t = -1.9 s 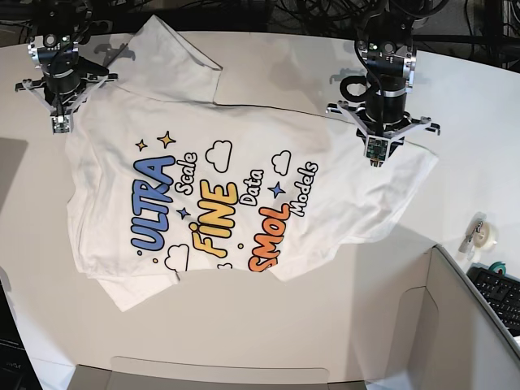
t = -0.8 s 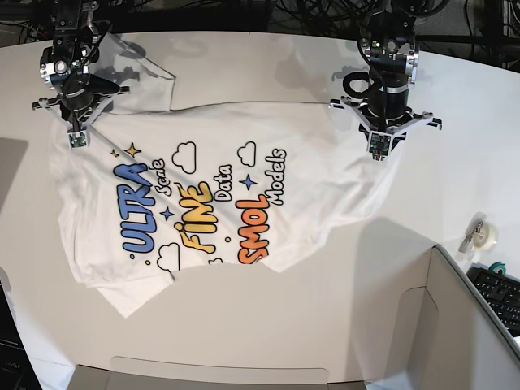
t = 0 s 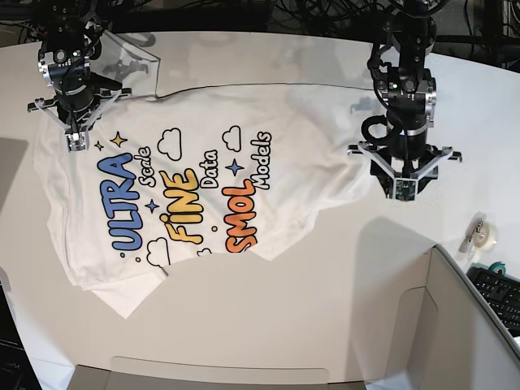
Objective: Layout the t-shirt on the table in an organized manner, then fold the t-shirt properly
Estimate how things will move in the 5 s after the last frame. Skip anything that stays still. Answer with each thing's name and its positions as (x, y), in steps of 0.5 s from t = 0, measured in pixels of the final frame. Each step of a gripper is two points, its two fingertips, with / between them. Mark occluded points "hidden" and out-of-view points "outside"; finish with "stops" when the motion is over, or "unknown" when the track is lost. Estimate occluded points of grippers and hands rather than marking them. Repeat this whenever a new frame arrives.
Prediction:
white printed t-shirt: (188, 159) (188, 159) (189, 160) (197, 166) (205, 168) stops
robot's left gripper: (407, 198)/(388, 196) (309, 241)/(303, 238) (284, 232)/(280, 230) (300, 236)/(297, 235) (316, 240)/(313, 238) (340, 265)/(337, 264) (302, 260)/(298, 258) (299, 243)/(295, 241) (306, 243)/(302, 241) (310, 245)/(306, 243) (319, 251)/(315, 249)
robot's right gripper: (90, 118)/(89, 118) (116, 117)/(116, 117) (113, 112)/(113, 112) (105, 99)/(105, 99) (99, 102)/(98, 102) (98, 90)/(98, 90) stops

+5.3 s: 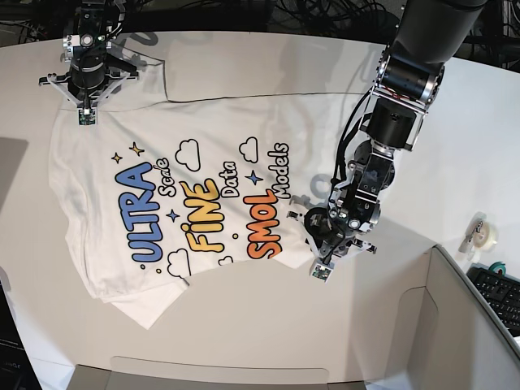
white printed t-shirt: (209, 167) (211, 167) (219, 164) (217, 161) (213, 154) (213, 153) (213, 153) (213, 153) (213, 153) (212, 153) (216, 155)
robot's left gripper: (318, 250)/(314, 248) (326, 250)/(322, 249) (377, 255)/(373, 255) (377, 287)/(371, 287) (353, 265)/(345, 264) (353, 250)/(346, 249) (329, 254)/(327, 253) (331, 252)/(329, 252) (335, 247)/(333, 247) (334, 244)/(332, 243) (352, 238)/(350, 238)
robot's right gripper: (98, 88)/(97, 88) (98, 86)/(97, 86) (97, 83)/(97, 83) (96, 75)/(96, 75) (79, 68)/(78, 68) (66, 138)/(66, 138) (93, 230)/(93, 230) (139, 271)/(139, 271) (138, 266)/(138, 266) (128, 275)/(128, 275) (91, 250)/(91, 250)

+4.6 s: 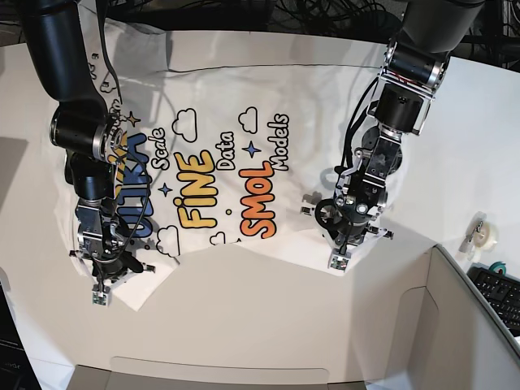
robot's left gripper: (336, 240)/(334, 240) (358, 238)/(356, 237) (377, 236)/(375, 236) (379, 259)/(361, 258) (394, 259)/(373, 258) (407, 206)/(385, 202) (398, 177)/(377, 173) (398, 174)/(377, 170) (398, 174)/(377, 170) (398, 174)/(377, 169) (423, 153)/(404, 155)
robot's right gripper: (117, 270)/(117, 270) (87, 248)/(87, 247) (74, 238)/(74, 238) (84, 248)/(78, 246) (76, 252)/(63, 246) (31, 161)/(21, 151) (45, 66)/(41, 55) (84, 49)/(73, 44) (97, 51)/(87, 47) (102, 49)/(95, 45) (103, 50)/(102, 50)

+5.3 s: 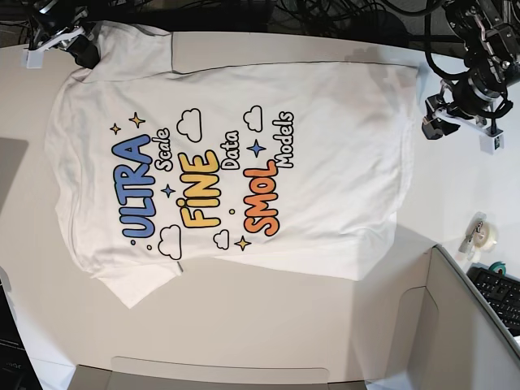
white printed t-shirt: (219, 156) (219, 156) (219, 156) (219, 157) (226, 154) (229, 154) (227, 159) (225, 187) (225, 194) stops
robot's left gripper: (439, 122)/(424, 131) (430, 78)/(420, 89) (403, 78)/(392, 87) (392, 78)/(391, 79) (408, 78)/(408, 79) (410, 93)/(410, 93) (399, 130)/(398, 131) (403, 176)/(402, 176) (401, 177)/(400, 178) (401, 176)/(401, 177) (409, 175)/(403, 178)
robot's right gripper: (104, 52)/(103, 52) (104, 53)/(103, 53) (104, 52)/(103, 52) (103, 52)/(103, 52) (103, 52)/(102, 52) (102, 41)/(101, 41) (97, 80)/(96, 80) (83, 145)/(83, 145) (78, 161)/(78, 161) (100, 165)/(99, 165) (99, 160)/(88, 155)

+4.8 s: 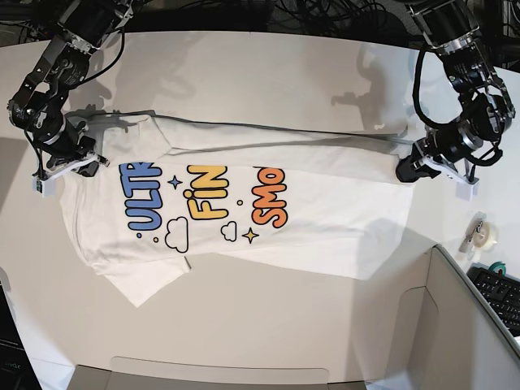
white printed t-shirt: (225, 196) (227, 197) (227, 197) (227, 197) (227, 197) (228, 194) (227, 180) (227, 152) (230, 141) (228, 133) (227, 131)
robot's left gripper: (403, 175)/(400, 176) (415, 175)/(409, 178) (360, 172)/(358, 172) (351, 153)/(349, 152) (366, 169)/(364, 168) (373, 172)/(371, 171) (366, 130)/(365, 129) (379, 99)/(377, 99) (377, 79)/(375, 79) (376, 75)/(375, 75) (381, 78)/(369, 73)
robot's right gripper: (99, 164)/(98, 163) (96, 171)/(71, 159) (98, 175)/(82, 170) (97, 151)/(97, 151) (110, 145)/(110, 145) (110, 143)/(110, 143) (99, 123)/(99, 123) (97, 95)/(97, 95) (95, 85)/(95, 85) (95, 71)/(95, 71) (95, 72)/(93, 72)

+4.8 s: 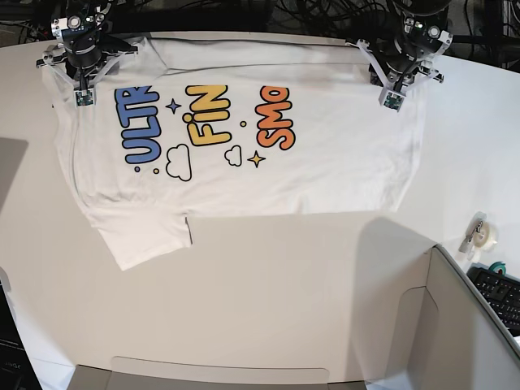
robot's left gripper: (378, 76)/(373, 74) (381, 86)/(369, 81) (394, 109)/(382, 105) (445, 206)/(430, 205) (431, 186)/(418, 192) (415, 178)/(404, 187) (411, 176)/(400, 185) (396, 178)/(386, 187) (389, 180)/(388, 180) stops
robot's right gripper: (94, 71)/(94, 71) (98, 73)/(89, 73) (96, 101)/(87, 101) (75, 194)/(66, 193) (84, 208)/(75, 208) (86, 206)/(76, 206) (88, 198)/(79, 197) (91, 198)/(82, 197) (92, 198)/(82, 197) (76, 210)/(61, 206) (113, 232)/(95, 224)

